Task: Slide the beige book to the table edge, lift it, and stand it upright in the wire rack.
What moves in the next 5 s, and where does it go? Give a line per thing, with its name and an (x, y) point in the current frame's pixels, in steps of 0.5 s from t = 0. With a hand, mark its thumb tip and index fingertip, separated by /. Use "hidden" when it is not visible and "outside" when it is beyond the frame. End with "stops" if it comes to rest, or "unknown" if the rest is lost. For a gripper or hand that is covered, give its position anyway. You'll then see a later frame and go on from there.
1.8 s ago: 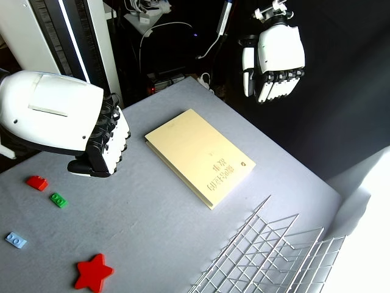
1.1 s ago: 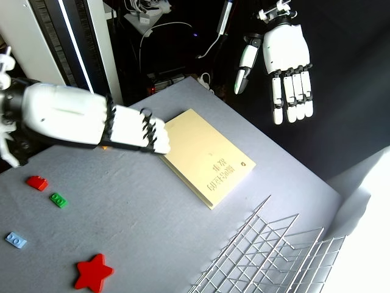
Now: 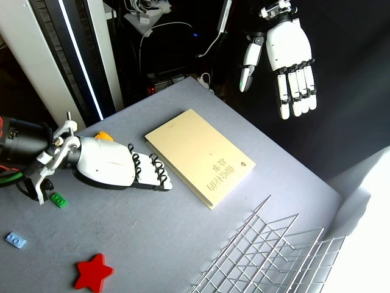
beige book: (200, 157) (200, 157) (209, 154) (217, 150) (226, 144) (234, 138) (237, 136) (239, 135) (241, 133) (243, 132) (244, 130)
left robot hand: (128, 156)/(160, 163) (139, 154)/(166, 162) (154, 154)/(180, 161) (167, 153)/(192, 161) (180, 144)/(204, 153) (190, 137)/(213, 146) (197, 139)/(220, 149) (200, 136)/(221, 147) (202, 133)/(223, 144) (204, 132)/(226, 143) (206, 131)/(228, 142)
right robot hand: (243, 90)/(285, 118) (249, 90)/(292, 117) (248, 89)/(289, 116) (257, 89)/(300, 113) (260, 90)/(299, 115) (252, 88)/(288, 118) (256, 88)/(291, 118) (260, 91)/(294, 118) (265, 93)/(298, 117) stops

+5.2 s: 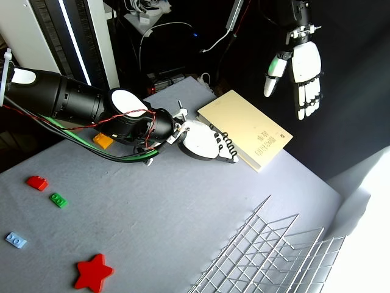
left robot hand: (207, 131)/(229, 142) (207, 130)/(228, 141) (208, 130)/(228, 141) (208, 129)/(228, 140) (208, 128)/(229, 139) (208, 128)/(229, 139) (195, 139)/(219, 150) (148, 143)/(189, 158) (129, 138)/(177, 160) (119, 132)/(171, 161) (114, 130)/(168, 161)
right robot hand: (267, 95)/(301, 118) (269, 99)/(304, 120) (270, 102)/(304, 122) (273, 103)/(306, 122) (276, 104)/(308, 123) (278, 105)/(308, 123) (279, 108)/(305, 124) (277, 108)/(306, 125) (273, 110)/(303, 127) (270, 113)/(299, 131) (268, 116)/(296, 134)

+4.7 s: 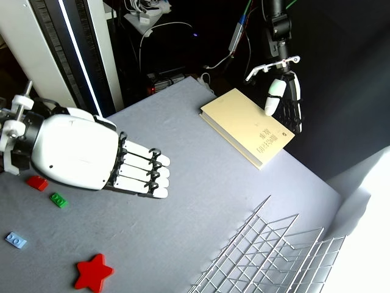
beige book: (247, 128) (247, 128) (247, 128) (246, 129) (246, 129) (246, 129) (245, 129) (265, 135) (286, 140) (307, 145) (326, 143)
right robot hand: (269, 114)/(298, 132) (268, 117)/(295, 135) (266, 120)/(292, 138) (264, 123)/(290, 142) (263, 123)/(288, 142) (261, 123)/(285, 142) (263, 123)/(281, 137) (282, 123)/(301, 137) (302, 122)/(321, 136) (321, 122)/(341, 136) (346, 112)/(359, 133)

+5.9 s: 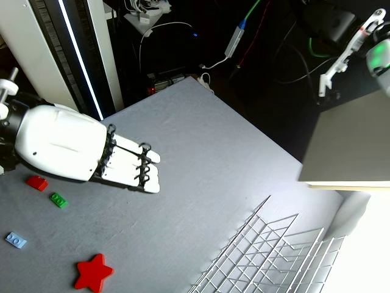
beige book: (362, 140) (357, 155) (353, 161) (342, 166) (348, 174) (355, 183) (344, 198) (342, 209) (329, 219) stops
left robot hand: (101, 127)/(158, 159) (101, 123)/(167, 147) (102, 118)/(170, 139) (102, 119)/(170, 140) (102, 119)/(170, 140) (102, 119)/(171, 140) (102, 119)/(171, 140) (102, 119)/(171, 140) (103, 119)/(171, 139) (107, 117)/(173, 137) (111, 114)/(177, 132)
right robot hand: (389, 95)/(389, 128) (387, 111)/(389, 138) (376, 117)/(388, 142) (351, 125)/(382, 143) (357, 128)/(385, 148) (369, 132)/(389, 154) (358, 148)/(389, 165) (356, 160)/(387, 174) (336, 171)/(370, 182) stops

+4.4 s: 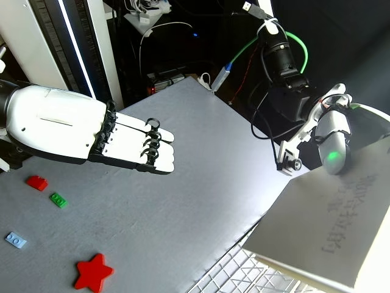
beige book: (327, 219) (329, 219) (332, 212) (332, 205) (329, 200) (327, 198) (325, 196) (317, 199) (309, 201) (303, 200) (298, 197)
white wire rack: (274, 266) (274, 266) (274, 266) (274, 266) (273, 265) (273, 265) (272, 264) (270, 262) (267, 260) stops
left robot hand: (105, 117)/(172, 138) (111, 114)/(177, 132) (113, 113)/(178, 131) (114, 113)/(177, 134) (116, 111)/(179, 131) (119, 109)/(181, 127) (122, 107)/(183, 124) (125, 105)/(185, 123) (127, 103)/(186, 121) stops
right robot hand: (335, 172)/(369, 183) (336, 173)/(370, 184) (337, 169)/(370, 182) (334, 160)/(368, 176) (329, 158)/(363, 174) (324, 159)/(358, 174) (319, 161)/(352, 174) (309, 166)/(342, 177) (299, 172)/(331, 180) (300, 163)/(337, 185) (303, 150)/(348, 191)

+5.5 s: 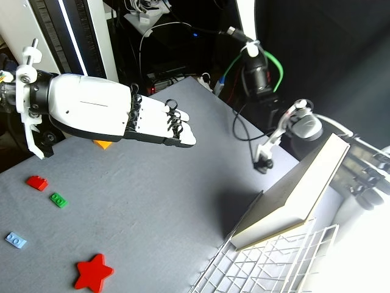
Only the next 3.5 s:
left robot hand: (131, 101)/(188, 118) (130, 102)/(188, 117) (131, 108)/(182, 126) (131, 117)/(156, 137) (131, 120)/(138, 142) stops
right robot hand: (307, 138)/(358, 197) (320, 136)/(363, 195) (368, 127)/(369, 177) (384, 100)/(358, 145) (386, 78)/(344, 113) (365, 67)/(326, 86) (264, 47)/(275, 65) (252, 52)/(262, 66)

